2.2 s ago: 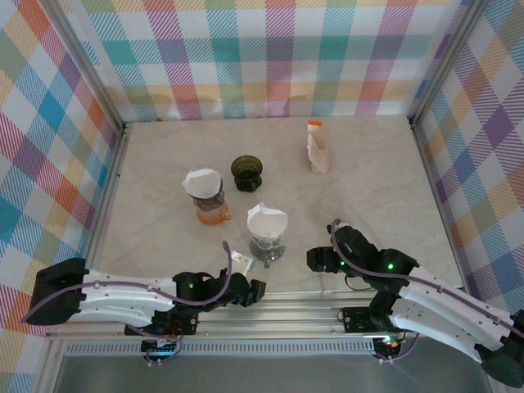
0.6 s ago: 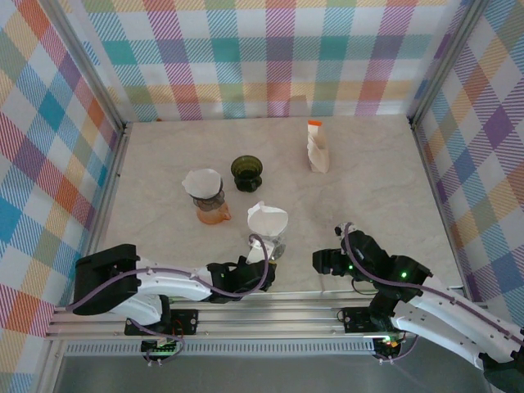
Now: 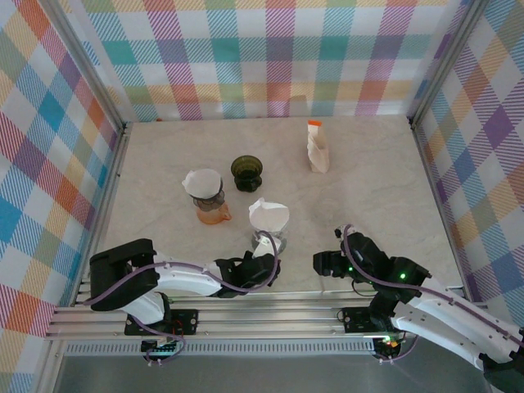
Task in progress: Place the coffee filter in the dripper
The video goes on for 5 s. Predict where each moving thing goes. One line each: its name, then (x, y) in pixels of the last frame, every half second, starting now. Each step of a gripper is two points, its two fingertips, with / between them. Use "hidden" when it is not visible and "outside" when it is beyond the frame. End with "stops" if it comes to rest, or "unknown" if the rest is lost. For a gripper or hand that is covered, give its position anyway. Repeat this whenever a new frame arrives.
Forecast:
gray glass carafe with lined dripper: (269, 229) (274, 214) (282, 196) (287, 182) (285, 186) (283, 191) (282, 183) (285, 185) (287, 188) stops
robot's left gripper: (268, 254)/(274, 257) (275, 241)/(280, 244) (289, 221)/(294, 223) (290, 208)/(296, 211) (283, 216)/(298, 221) (286, 220)/(297, 224) (290, 212)/(300, 215) (286, 214)/(301, 220) (282, 216)/(299, 222) (283, 219)/(301, 225) (276, 219)/(295, 225)

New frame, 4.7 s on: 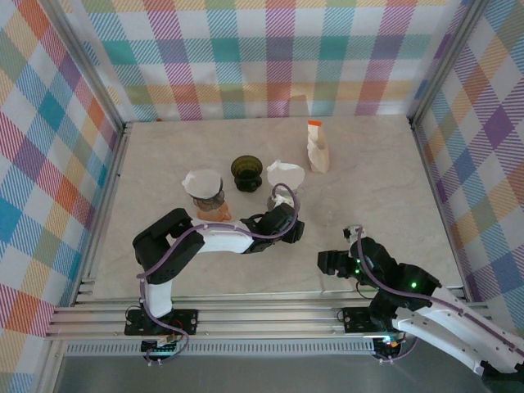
clear glass server: (329, 206) (329, 206) (329, 206) (329, 206) (331, 206) (309, 220) (272, 245) (267, 243) (274, 243) (281, 242) (283, 242)
robot's left gripper: (280, 220)/(298, 225) (273, 221)/(292, 226) (267, 241)/(286, 248) (228, 258)/(248, 261) (206, 252)/(228, 253) (188, 250)/(211, 248) (182, 248)/(204, 246) (181, 249)/(203, 246) (190, 251)/(213, 250) (200, 253)/(224, 252) (199, 253)/(223, 252)
robot's right gripper: (319, 255)/(339, 254) (320, 255)/(340, 253) (323, 238)/(344, 239) (322, 222)/(338, 223) (333, 218)/(336, 218) (328, 223)/(329, 223) (281, 261)/(281, 261) (263, 259)/(263, 258) (273, 261)/(275, 260) (281, 263)/(290, 258) (292, 242)/(310, 240)

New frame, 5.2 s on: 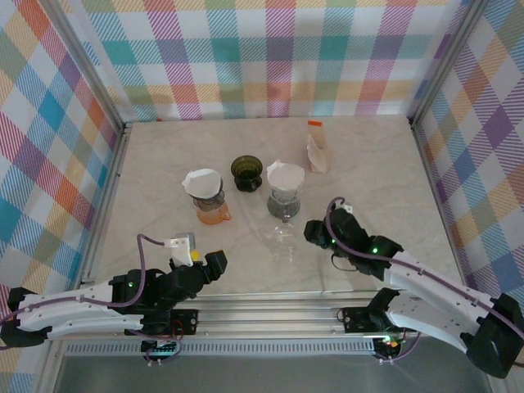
clear glass server: (283, 242) (279, 242) (273, 242) stops
dark green dripper: (246, 173) (246, 173) (246, 173) (246, 173) (246, 173) (246, 173) (246, 173) (246, 173) (246, 172) (244, 170) (237, 157)
robot's left gripper: (199, 253)/(222, 251) (198, 252)/(220, 251) (197, 252)/(220, 251) (190, 248)/(215, 248) (186, 249)/(210, 250) (182, 249)/(206, 250) (179, 249)/(203, 250) (178, 250)/(201, 251) (178, 250)/(202, 251) (178, 250)/(202, 251) (181, 250)/(207, 251)
robot's right gripper: (308, 227)/(324, 231) (302, 238)/(309, 241) (292, 238)/(304, 240) (261, 191)/(276, 188) (232, 167)/(242, 164) (236, 172)/(245, 169) (231, 176)/(241, 172) (229, 176)/(239, 173) (232, 177)/(239, 174) (234, 169)/(235, 169) (230, 150)/(231, 150)

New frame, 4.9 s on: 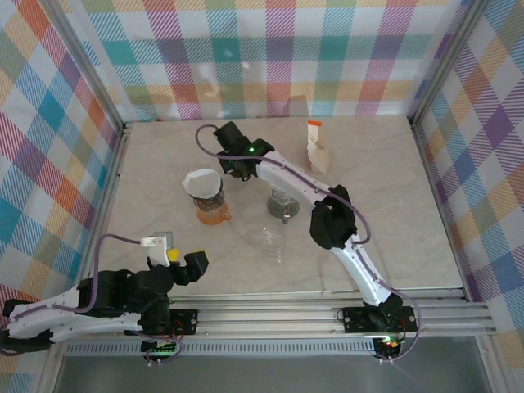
dark green dripper: (238, 160) (232, 141) (251, 176) (273, 233) stops
robot's left gripper: (180, 250)/(205, 251) (193, 252)/(221, 255) (197, 252)/(226, 255) (193, 250)/(222, 253) (192, 250)/(221, 253) (191, 250)/(220, 252) (192, 250)/(220, 252) (202, 250)/(227, 253) (230, 231)/(245, 232) (234, 229)/(249, 230) (229, 230)/(244, 231)
robot's right gripper: (231, 156)/(231, 156) (231, 136)/(231, 136) (256, 170)/(257, 170) (264, 230)/(264, 230) (260, 230)/(260, 230) (261, 232)/(261, 232) (251, 243)/(264, 227) (268, 224)/(288, 209) (310, 228)/(329, 223) (315, 232)/(334, 227) (312, 233)/(331, 229)

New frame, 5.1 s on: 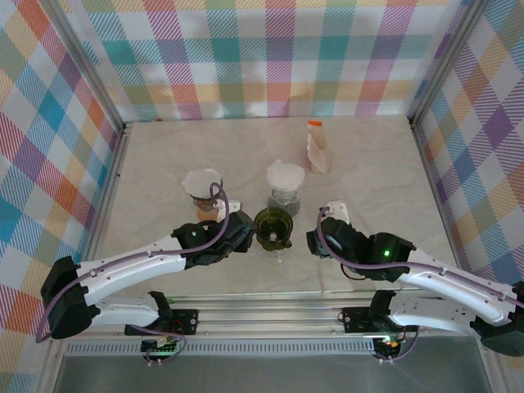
white paper coffee filter: (316, 149) (316, 149) (316, 149) (316, 149) hidden hidden hidden (323, 150) (324, 165) (305, 208) (291, 223)
robot's left gripper: (229, 230)/(245, 231) (231, 229)/(249, 230) (213, 232)/(243, 233) (212, 238)/(241, 237) (212, 240)/(241, 240) (215, 243)/(245, 243) (216, 243)/(246, 242) (215, 245)/(244, 244) (213, 246)/(241, 245) (208, 243)/(237, 245) (208, 242)/(236, 244)
robot's right gripper: (312, 233)/(331, 229) (312, 234)/(331, 230) (332, 195)/(345, 196) (315, 158)/(322, 158) (312, 148)/(319, 148) (312, 151)/(320, 150) (317, 157)/(318, 157) (328, 148)/(328, 148) (332, 168)/(332, 168) (316, 209)/(316, 209) (300, 220)/(300, 220)

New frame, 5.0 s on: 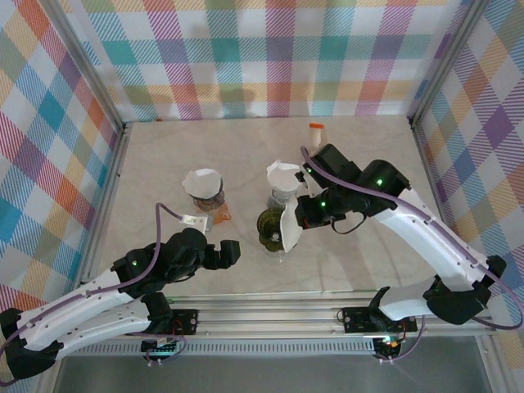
white paper coffee filter: (291, 223) (287, 223) (282, 222) (280, 221) (279, 221) stops
robot's left gripper: (208, 242)/(236, 244) (211, 241)/(238, 243) (232, 222)/(256, 225) (250, 216)/(268, 218) (251, 218)/(264, 219) (250, 221)/(263, 221) (250, 220)/(263, 220) (250, 220)/(263, 220) (248, 222)/(260, 222) stops
robot's right gripper: (300, 219)/(300, 219) (294, 219)/(294, 219) (291, 216)/(292, 216) (288, 214)/(289, 214) (288, 214)/(290, 214) (286, 217)/(300, 214) (284, 216)/(289, 215) (287, 218)/(288, 218) (289, 216)/(290, 216) (284, 218)/(295, 213) (276, 222)/(296, 214)

